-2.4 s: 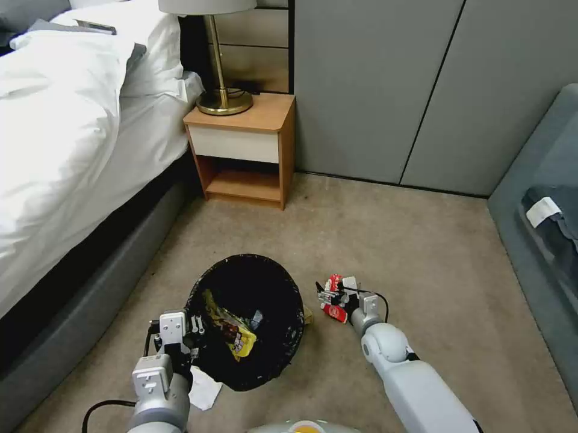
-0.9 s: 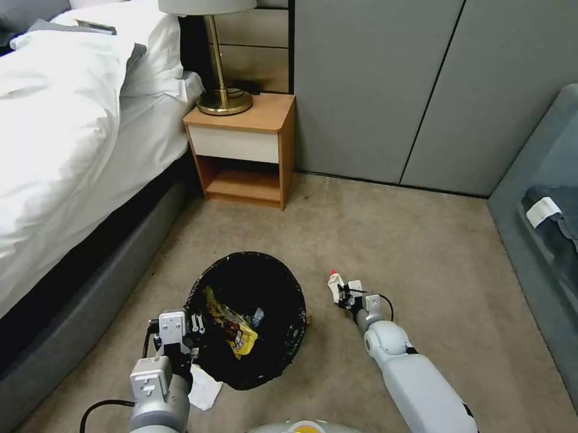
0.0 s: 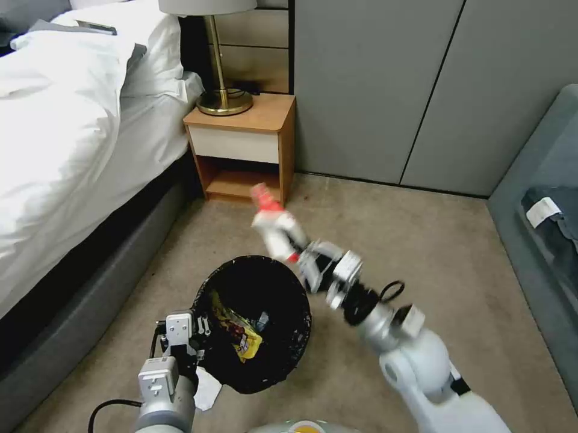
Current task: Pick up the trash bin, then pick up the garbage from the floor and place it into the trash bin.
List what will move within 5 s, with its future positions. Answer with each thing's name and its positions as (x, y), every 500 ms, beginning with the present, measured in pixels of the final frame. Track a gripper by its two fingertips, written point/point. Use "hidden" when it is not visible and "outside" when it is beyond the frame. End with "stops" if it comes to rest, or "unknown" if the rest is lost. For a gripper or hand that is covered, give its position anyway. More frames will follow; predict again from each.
red and white wrapper: (276, 226) (236, 310) (242, 313) (240, 327) (244, 341) (250, 332) (255, 318) (258, 310) (256, 311) stops
crumpled brown paper bag: hidden hidden hidden hidden hidden hidden hidden (287, 302) (290, 303) (294, 304) (308, 306)
white plastic bottle: hidden hidden hidden hidden hidden hidden hidden hidden hidden (180, 430) (191, 425)
robot's right gripper: (292, 222)/(292, 222) (237, 313)/(237, 313) (247, 311)/(243, 315) (259, 296)/(239, 324) (271, 296)/(242, 341) (304, 287)/(272, 318) (318, 286)/(283, 310) (323, 255)/(281, 281) (380, 236)/(328, 255) (390, 247)/(341, 261) (390, 244)/(342, 258)

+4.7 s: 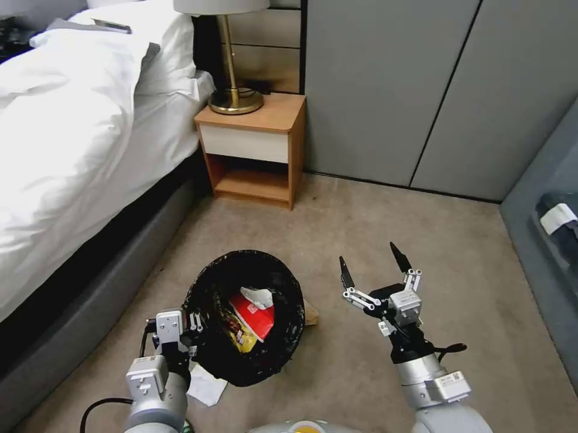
crumpled brown paper bag: (295, 305) (317, 307) (338, 309) (347, 310) (347, 310) (347, 310) (349, 311) (351, 311) (324, 280) (277, 229) (246, 297)
white plastic bottle: (180, 430) (198, 421) (217, 412) (224, 409) stops
robot's right gripper: (391, 246)/(342, 259) (390, 243)/(341, 257) (389, 243)/(340, 258) (351, 260)/(316, 280) (341, 281)/(314, 299) (356, 285)/(331, 299) (355, 299)/(340, 307) (346, 304)/(346, 304) (344, 269)/(343, 269) (287, 220)/(286, 220) (247, 290)/(246, 290)

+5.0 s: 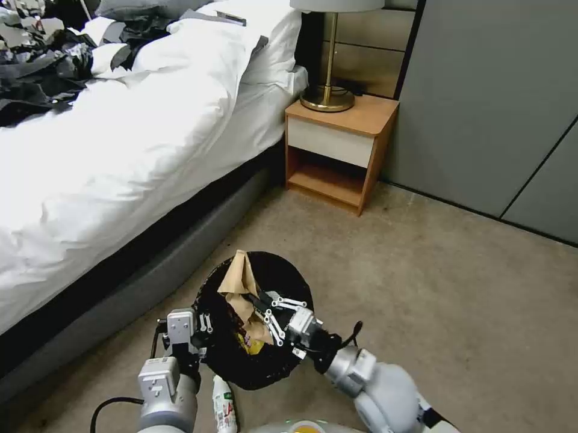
crumpled brown paper bag: (246, 297) (253, 304) (255, 308) (256, 315) (253, 320) (252, 318) stops
white tissue: hidden hidden hidden hidden hidden hidden hidden (290, 340) (323, 344) (353, 353) (369, 358)
white plastic bottle: (224, 409) (224, 409) (224, 409) (224, 409) (224, 409) (224, 409) (227, 405) (247, 395) (280, 384) (304, 382) (317, 382)
robot's right gripper: (247, 290)/(246, 290) (255, 295)/(252, 298) (261, 295)/(242, 318) (279, 274)/(248, 311) (336, 235)/(293, 260) (364, 243)/(319, 262) (366, 241)/(321, 260) (365, 243)/(320, 262) (362, 244)/(318, 263) (363, 245)/(319, 264) (374, 253)/(332, 271)

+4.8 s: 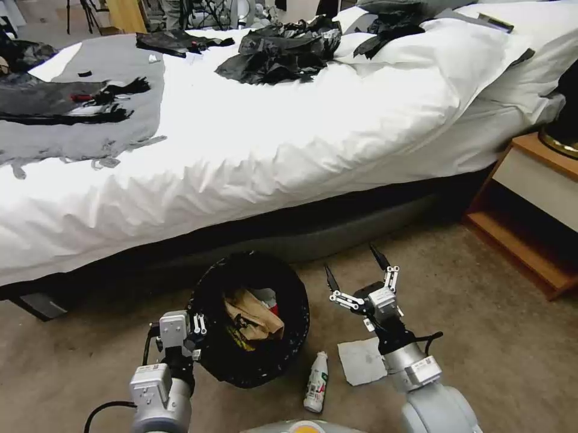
black trash bin: (248, 319) (248, 319) (248, 319) (248, 319) (249, 319) (250, 318) (250, 317) (251, 317) (252, 318) (256, 321) (260, 323)
white tissue: (369, 358) (369, 358) (369, 358) (369, 358) (369, 359) (368, 359) (367, 356) (366, 336) (356, 285) (288, 267) (261, 310)
robot's right gripper: (368, 246)/(325, 264) (383, 290)/(345, 301) (393, 328)/(361, 340) (394, 333)/(364, 346) (391, 333)/(362, 345) (384, 346)/(363, 356) (376, 349)/(369, 352) (370, 336)/(370, 336) (377, 273)/(377, 273) (302, 252)/(302, 252) (272, 297)/(272, 297)

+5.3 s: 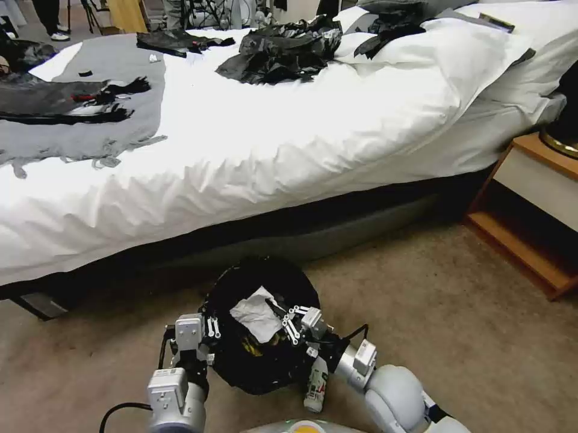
black trash bin: (262, 325) (264, 326) (263, 326) (262, 326) (260, 326) (256, 325) (254, 323) (253, 321) (252, 320) (252, 318) (247, 315)
crumpled brown paper bag: (264, 323) (266, 325) (265, 325) (264, 325) (262, 325) (259, 324) (257, 322) (255, 320) (255, 318) (255, 318) (252, 314)
white tissue: (258, 315) (259, 315) (260, 308) (262, 302) (262, 297) (257, 300) (254, 298) (253, 296) (252, 295) (252, 294) (248, 290)
white plastic bottle: (317, 382) (317, 382) (317, 382) (317, 382) (317, 382) (317, 382) (317, 382) (317, 382) (316, 374) (315, 356) (315, 356)
robot's left gripper: (209, 299)/(209, 299) (210, 298)/(211, 297) (211, 297)/(212, 297) (210, 298)/(210, 298) (208, 303)/(208, 303) (205, 303)/(205, 303) (201, 301)/(202, 301) (199, 301)/(199, 301) (199, 299)/(200, 299) (200, 298)/(200, 298) (196, 296)/(196, 296)
robot's right gripper: (269, 301)/(269, 301) (277, 295)/(263, 311) (290, 290)/(262, 322) (297, 281)/(266, 316) (305, 257)/(270, 292) (324, 239)/(284, 270) (385, 244)/(339, 260) (386, 254)/(342, 268) (385, 251)/(341, 265) (385, 245)/(341, 260) (389, 234)/(345, 246)

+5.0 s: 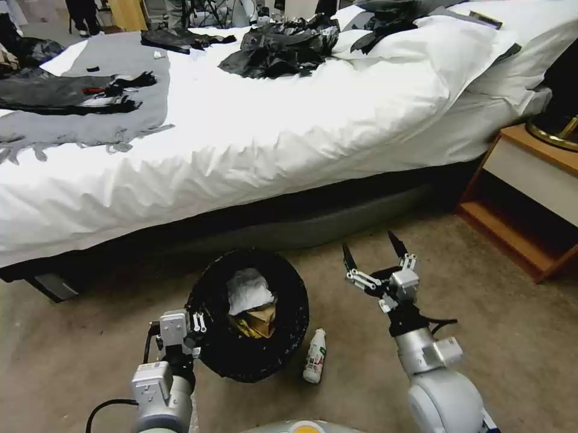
black trash bin: (247, 315) (242, 310) (242, 310) (243, 312) (245, 314) (245, 313) (246, 312) (246, 312) (252, 321) (256, 321) (259, 320)
white tissue: (248, 290) (244, 288) (243, 288) (244, 290) (245, 292) (246, 291) (246, 290) (246, 290) (251, 299) (255, 299) (257, 299)
white plastic bottle: (315, 356) (315, 356) (315, 356) (315, 356) (315, 356) (316, 354) (327, 338) (355, 299) (329, 215) (269, 286) (256, 294)
robot's left gripper: (196, 296)/(196, 296) (190, 293)/(190, 293) (189, 292)/(189, 292) (190, 295)/(190, 295) (191, 296)/(191, 296) (192, 296)/(192, 295) (193, 295)/(193, 295) (193, 294)/(193, 294) (200, 301)/(200, 301) (203, 300)/(203, 300) (207, 300)/(207, 300)
robot's right gripper: (389, 234)/(345, 246) (366, 281)/(332, 288) (343, 328)/(313, 338) (337, 332)/(308, 340) (326, 340)/(296, 347) (323, 354)/(305, 358) (324, 343)/(317, 345) (353, 300)/(350, 300) (323, 214)/(319, 216) (264, 289)/(261, 292) (252, 297)/(249, 301)

